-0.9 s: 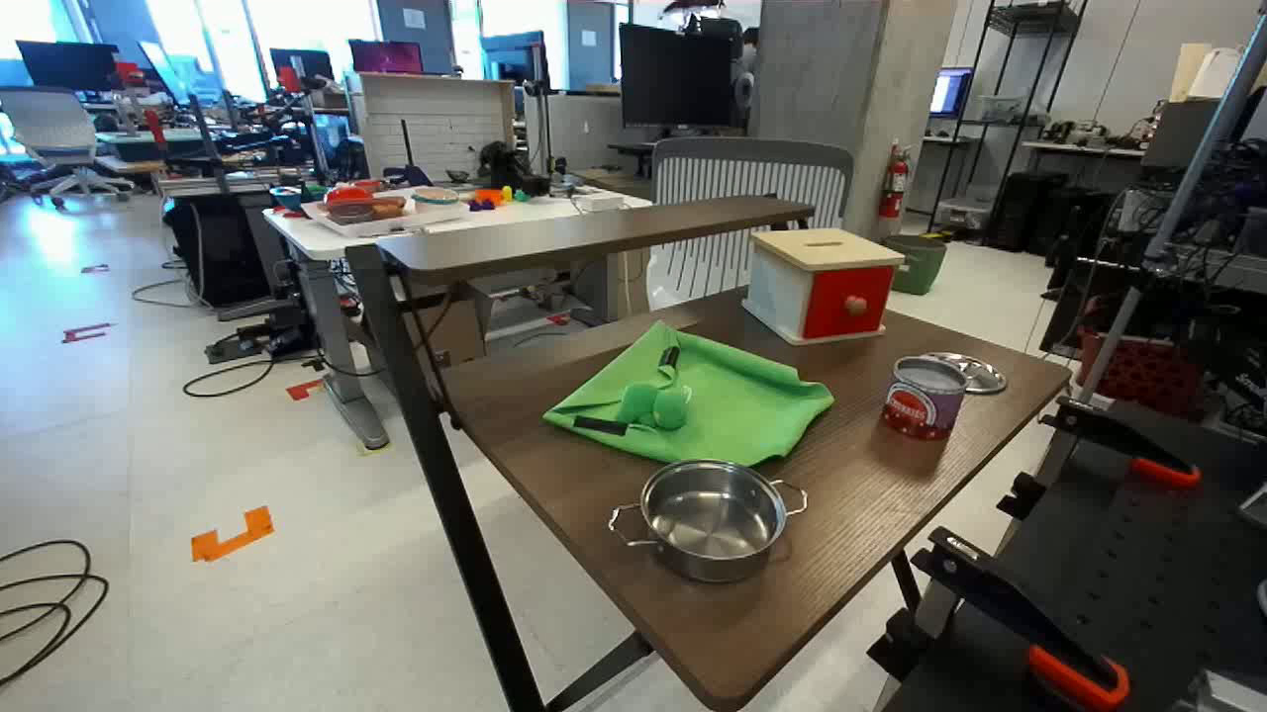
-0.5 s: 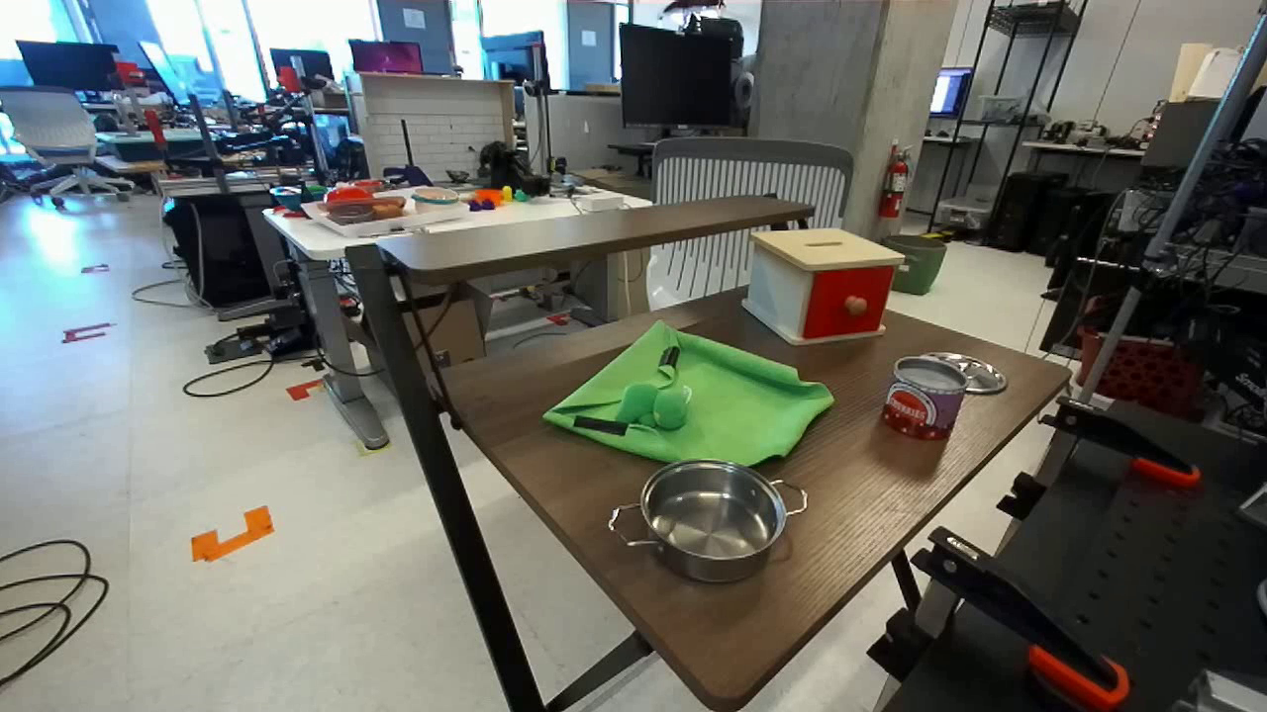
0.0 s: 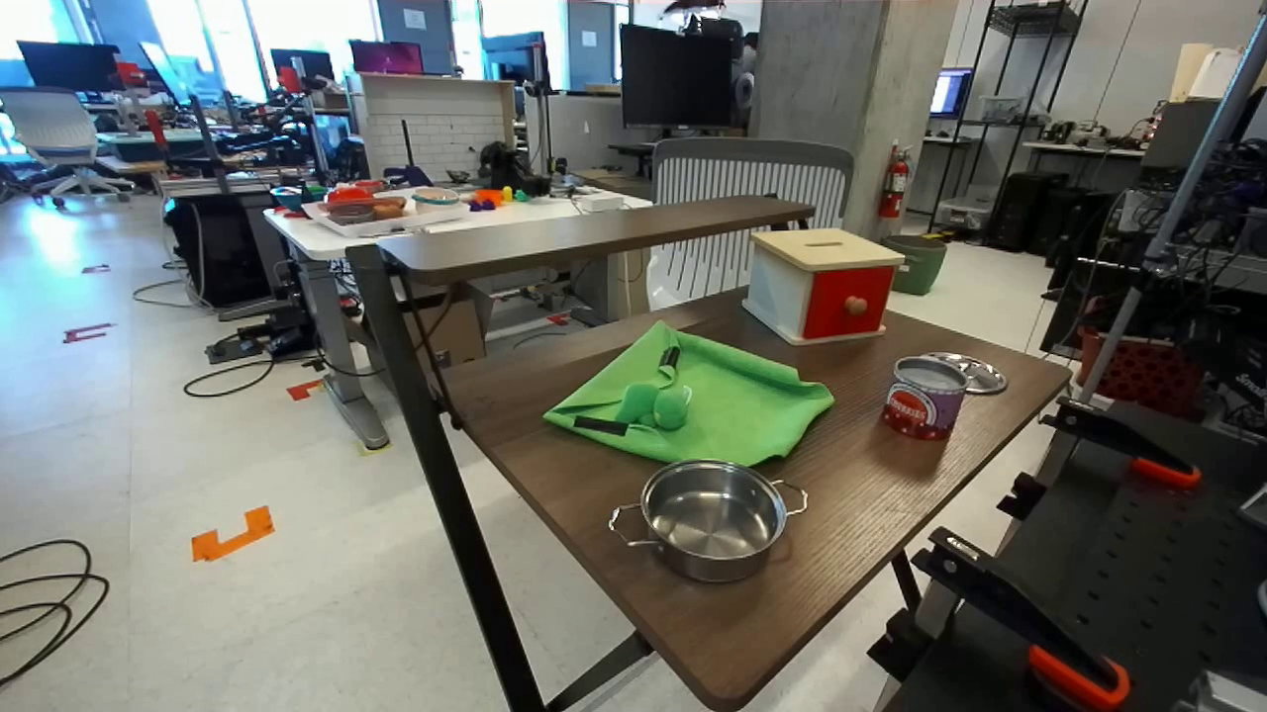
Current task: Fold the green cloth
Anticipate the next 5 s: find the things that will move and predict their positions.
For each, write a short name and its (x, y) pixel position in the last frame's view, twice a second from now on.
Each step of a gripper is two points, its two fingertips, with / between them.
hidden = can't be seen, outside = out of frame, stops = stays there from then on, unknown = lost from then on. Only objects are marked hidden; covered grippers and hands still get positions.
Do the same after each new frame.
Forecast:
gripper: outside (1015, 87)/(938, 111) (946, 182)/(868, 208) (946, 186)/(865, 213) (879, 254)/(795, 271) (814, 292)/(751, 308) (766, 305)/(713, 321) (742, 312)/(691, 332) (737, 327)/(693, 346) (719, 343)/(704, 351) (709, 334)/(707, 334)

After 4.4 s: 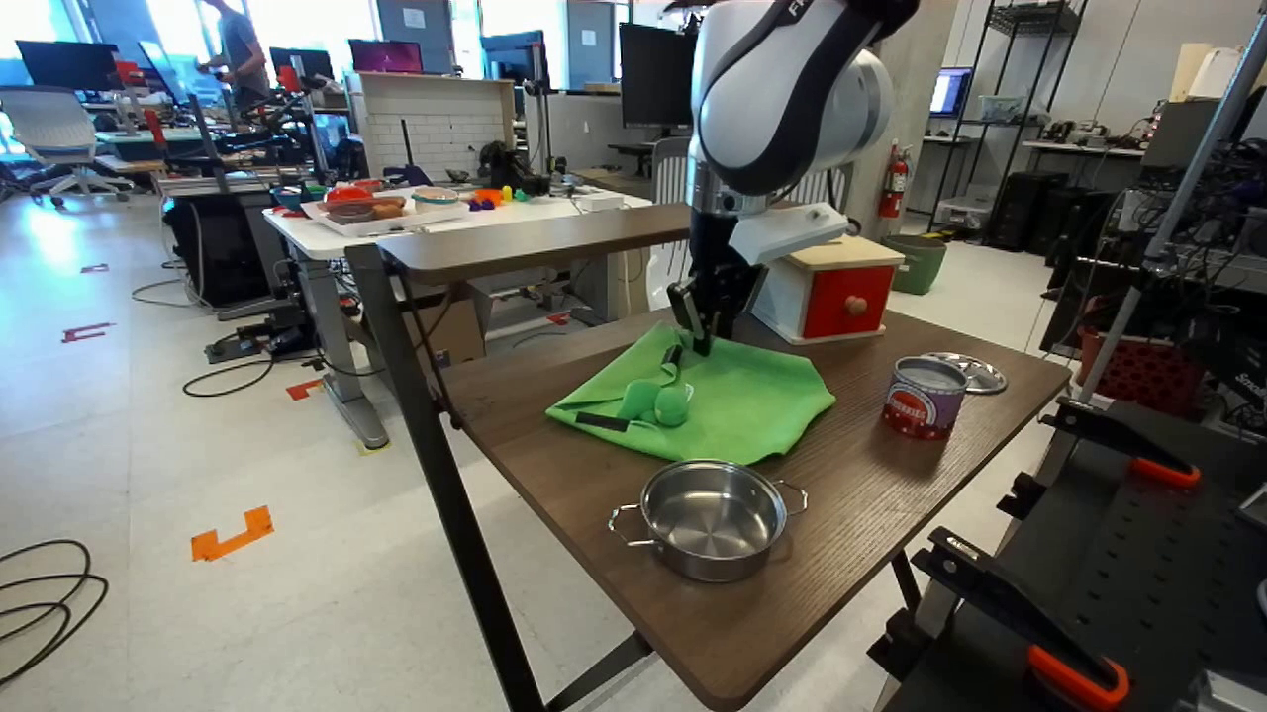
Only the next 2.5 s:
green cloth: (701, 396) (706, 379) (711, 361) (714, 358) (706, 381) (706, 388)
green sunglasses: (651, 401) (656, 393) (660, 385) stops
gripper: (723, 342)/(702, 352) (709, 340)/(708, 341) (702, 290)/(700, 291) (702, 283)/(700, 284) (716, 350)/(714, 351) (741, 374)/(734, 377)

